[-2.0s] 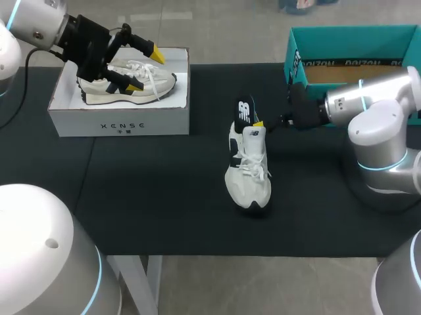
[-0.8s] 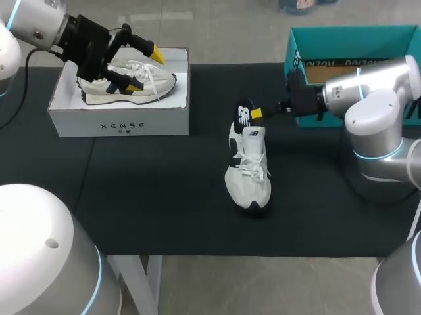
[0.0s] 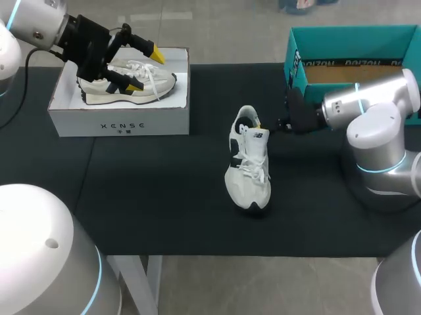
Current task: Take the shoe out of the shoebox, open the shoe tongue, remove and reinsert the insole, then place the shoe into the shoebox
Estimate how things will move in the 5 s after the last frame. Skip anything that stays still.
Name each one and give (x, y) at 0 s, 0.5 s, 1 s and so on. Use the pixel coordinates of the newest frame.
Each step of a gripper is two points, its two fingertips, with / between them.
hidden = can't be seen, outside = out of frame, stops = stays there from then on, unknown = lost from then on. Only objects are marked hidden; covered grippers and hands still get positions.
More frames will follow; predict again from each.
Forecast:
robot's right gripper: (251, 135)/(252, 135) (248, 124)/(260, 123) (252, 117)/(266, 118) (258, 116)/(259, 116) (249, 123)/(250, 123) (250, 133)/(250, 133) (247, 135)/(247, 135) (246, 141)/(246, 141) (247, 133)/(248, 133) (251, 132)/(251, 132) (253, 142)/(253, 142)

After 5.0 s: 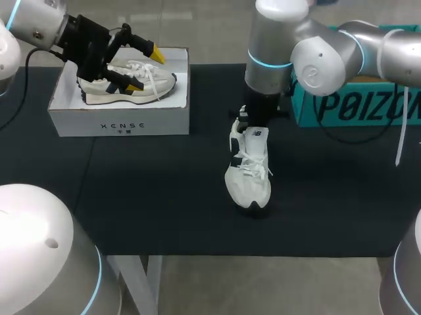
robot's right gripper: (253, 142)/(253, 142) (242, 143)/(256, 143) (233, 144)/(263, 144) (232, 141)/(263, 143) (233, 150)/(265, 150) (239, 143)/(258, 143) (247, 141)/(248, 141) (254, 149)/(254, 149) (241, 139)/(241, 139) (247, 135)/(247, 135) (252, 104)/(255, 97)

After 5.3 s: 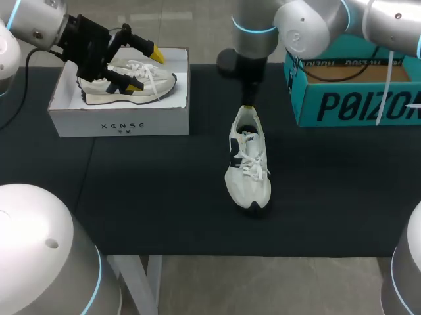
white sneaker: (248, 161) (248, 157) (248, 153) (250, 139) (252, 119) (253, 95) (250, 67) (264, 50) (306, 26) (339, 17) (354, 27)
black insole: (248, 165) (248, 162) (248, 158) (250, 144) (252, 124) (254, 112) hidden hidden hidden hidden hidden
robot's right gripper: (249, 107)/(251, 98) (248, 119)/(250, 104) (249, 125)/(250, 118) (249, 103)/(250, 100) (251, 95)/(253, 92) (282, 53)/(286, 50) (293, 43)/(298, 42) (306, 40)/(311, 39) (359, 14)/(364, 14) (391, 16)/(396, 17) (402, 32)/(407, 33)

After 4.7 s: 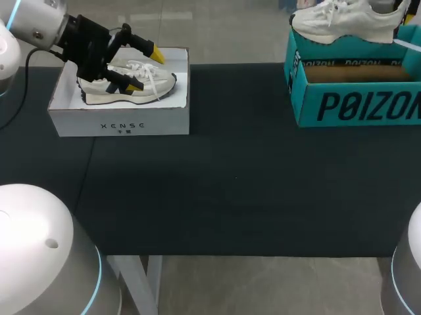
white sneaker: (347, 18) (358, 33) (364, 53) (368, 70) (371, 84) (372, 90) stops
robot's left gripper: (163, 63)/(144, 87) (163, 63)/(144, 87) (163, 63)/(144, 87) (163, 63)/(144, 87) (163, 63)/(144, 87) (163, 63)/(144, 87) (163, 63)/(144, 87) (163, 63)/(144, 87) (157, 52)/(137, 79) (134, 35)/(115, 63) (120, 39)/(97, 61)
robot's right gripper: (397, 23)/(403, 24) (407, 38)/(412, 39) (414, 51)/(419, 52) (417, 65)/outside (416, 82)/outside (416, 91)/outside (405, 77)/outside (393, 61)/outside (401, 61)/outside (397, 65)/outside (395, 68)/outside

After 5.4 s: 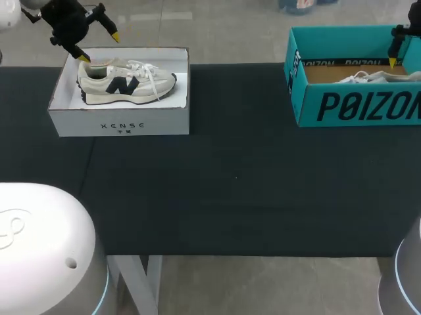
robot's left gripper: (117, 43)/(91, 60) (103, 28)/(78, 45) (99, 37)/(72, 45) (95, 44)/(67, 46) (96, 43)/(68, 45) (95, 53)/(68, 53) (92, 67)/(64, 66) (87, 68)/(73, 67) (83, 69)/(73, 69) (84, 71)/(72, 71) (87, 77)/(72, 77)
robot's right gripper: (392, 68)/outside (385, 63)/(416, 66) stops

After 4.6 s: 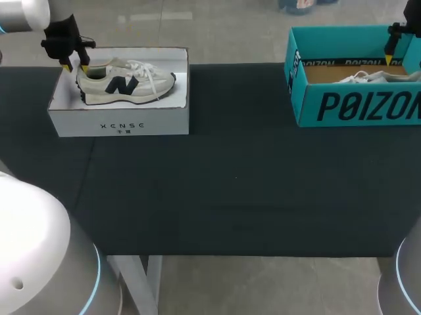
white sneaker: (125, 83) (125, 83) (125, 83) (125, 85) (124, 75) (128, 51) (126, 26) (133, 30) (170, 58) (202, 92) (223, 134)
robot's left gripper: (84, 72)/(72, 71) (87, 77)/(72, 77) (90, 85)/(74, 85) (86, 90)/(81, 89) (82, 83)/(78, 82) (88, 54)/(84, 54) (81, 32)/(75, 32) (90, 36)/(84, 36) (122, 57)/(116, 57) (146, 95)/(140, 95) (165, 137)/(158, 137)

